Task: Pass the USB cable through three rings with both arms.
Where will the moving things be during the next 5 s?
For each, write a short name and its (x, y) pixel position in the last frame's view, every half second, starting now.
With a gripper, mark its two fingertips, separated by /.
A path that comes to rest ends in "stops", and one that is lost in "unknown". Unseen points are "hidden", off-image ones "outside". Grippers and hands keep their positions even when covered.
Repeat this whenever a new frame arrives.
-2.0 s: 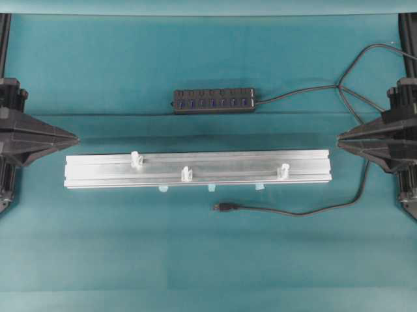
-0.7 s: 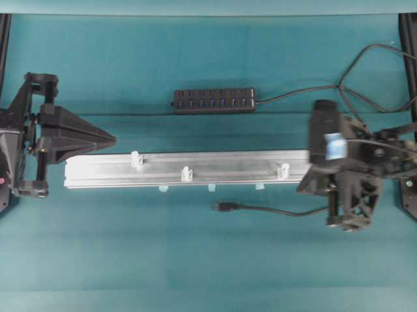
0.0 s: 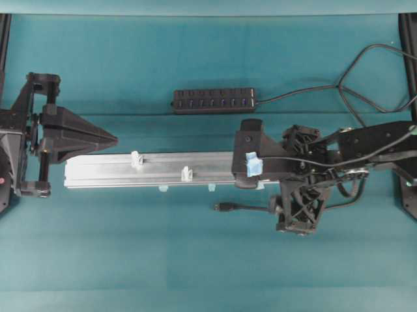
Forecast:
robot's right gripper: (271, 199)/(272, 187) (265, 217)/(269, 174) (249, 218)/(250, 178) (244, 217)/(243, 182) (243, 204)/(243, 204) (244, 215)/(243, 200) (244, 225)/(247, 184) (246, 227)/(249, 187) (247, 226)/(249, 187) (247, 228)/(245, 189) (247, 228)/(245, 189)

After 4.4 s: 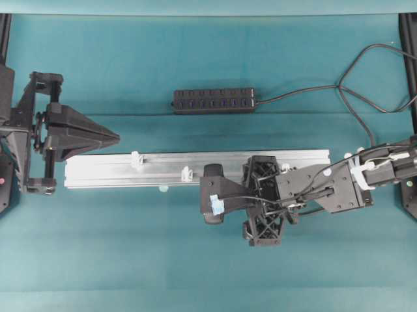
black USB cable: (357, 120) (357, 120) (357, 120) (357, 120) (356, 120) (356, 119) (359, 115) (366, 106) (371, 102) (375, 99) (376, 98)
robot's left gripper: (116, 137)/(116, 138) (118, 137)/(118, 138) (118, 137)/(118, 138) (117, 136)/(117, 138) (116, 136)/(116, 137) (117, 135)/(117, 137) (116, 135)/(116, 136) (113, 133)/(113, 134) (113, 130)/(113, 132) (115, 127)/(115, 128) (116, 124)/(116, 126)
robot's right gripper: (247, 228)/(246, 189) (247, 228)/(245, 189) (247, 227)/(245, 191) (246, 216)/(246, 208) (245, 213)/(245, 212) (245, 212)/(245, 211) (251, 202)/(251, 201) (276, 176)/(276, 174) (310, 154)/(310, 153) (341, 157)/(341, 156) (337, 163)/(337, 162)

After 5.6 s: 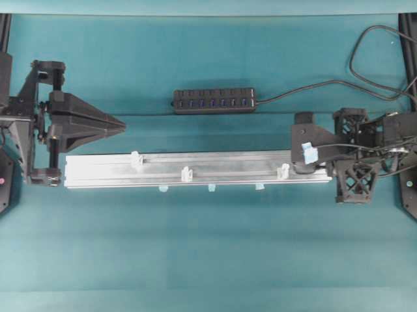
black USB cable: (376, 97) (375, 98) (372, 99) (370, 100) stops
robot's left gripper: (122, 125)/(122, 126) (124, 125)/(124, 126) (125, 125)/(125, 126) (150, 127)/(150, 128) (179, 133)/(179, 134) (207, 129)/(214, 170) (244, 132)/(252, 172) (262, 143)/(268, 182) (265, 149)/(271, 188) (264, 148)/(270, 185) (268, 151)/(273, 182)
robot's right gripper: (329, 168)/(329, 167) (316, 168)/(316, 167) (307, 169)/(307, 168) (296, 170)/(296, 169) (291, 170)/(291, 169) (290, 172)/(290, 171) (287, 172)/(287, 171) stops

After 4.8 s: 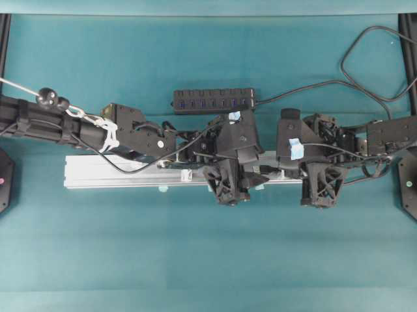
black USB cable: (367, 101) (367, 101) (367, 101) (366, 101) (364, 102) (355, 106) (352, 107) (352, 107) (352, 108) (352, 108) (345, 110)
robot's left gripper: (266, 151)/(272, 184) (272, 152)/(277, 182) (273, 170)/(274, 179) (271, 168)/(273, 177) (265, 167)/(266, 176) (239, 160)/(240, 170) (232, 158)/(233, 168) (232, 158)/(233, 167) (232, 159)/(233, 169) (212, 140)/(217, 180) (150, 143)/(152, 175)
robot's right gripper: (285, 172)/(285, 171) (285, 173)/(285, 172) (285, 174)/(285, 173) (284, 174)/(284, 172) (291, 192)/(293, 154) (283, 185)/(285, 149) (247, 183)/(250, 149) (237, 172)/(237, 159) (235, 166)/(236, 165) (234, 168)/(234, 167) (229, 173)/(229, 171)

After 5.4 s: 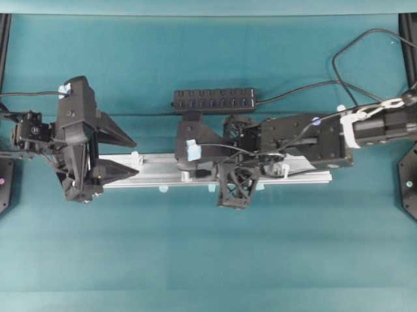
black USB cable: (340, 112) (337, 113) (335, 114) (333, 114) (331, 115) (330, 116) (330, 116) (329, 116) (323, 120) (321, 122) (320, 122)
robot's left gripper: (135, 142)/(138, 173) (136, 143)/(139, 174) (143, 145)/(147, 175) (153, 150)/(157, 180) (168, 156)/(172, 184) (176, 158)/(180, 185) (180, 167)/(182, 176) (175, 171)/(177, 180) (158, 170)/(159, 180) (151, 165)/(152, 175) (151, 164)/(152, 174)
robot's right gripper: (215, 174)/(215, 172) (203, 171)/(204, 170) (201, 172)/(201, 171) (198, 172)/(198, 171) (192, 171)/(192, 170) (191, 171)/(192, 170) (192, 172)/(192, 170) (197, 176)/(198, 170) (201, 189)/(207, 153) (179, 184)/(185, 146) (167, 181)/(172, 148)

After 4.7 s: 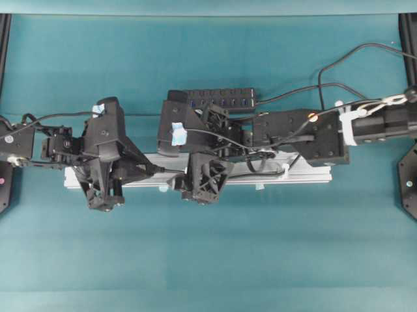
robot's left gripper: (151, 165)/(152, 175) (151, 164)/(152, 174) (151, 166)/(152, 176) (151, 165)/(152, 175) (144, 149)/(148, 183) (95, 145)/(97, 179) (79, 142)/(82, 176) (80, 142)/(84, 175) (80, 143)/(83, 176) stops
robot's right gripper: (169, 182)/(175, 144) (166, 181)/(168, 161) (160, 176)/(160, 172) (157, 174)/(157, 171) (157, 160)/(157, 158) (155, 148)/(156, 145) (163, 154)/(164, 152) (166, 160)/(166, 158) (165, 161)/(165, 158) (159, 157)/(159, 155) (148, 156)/(148, 154)

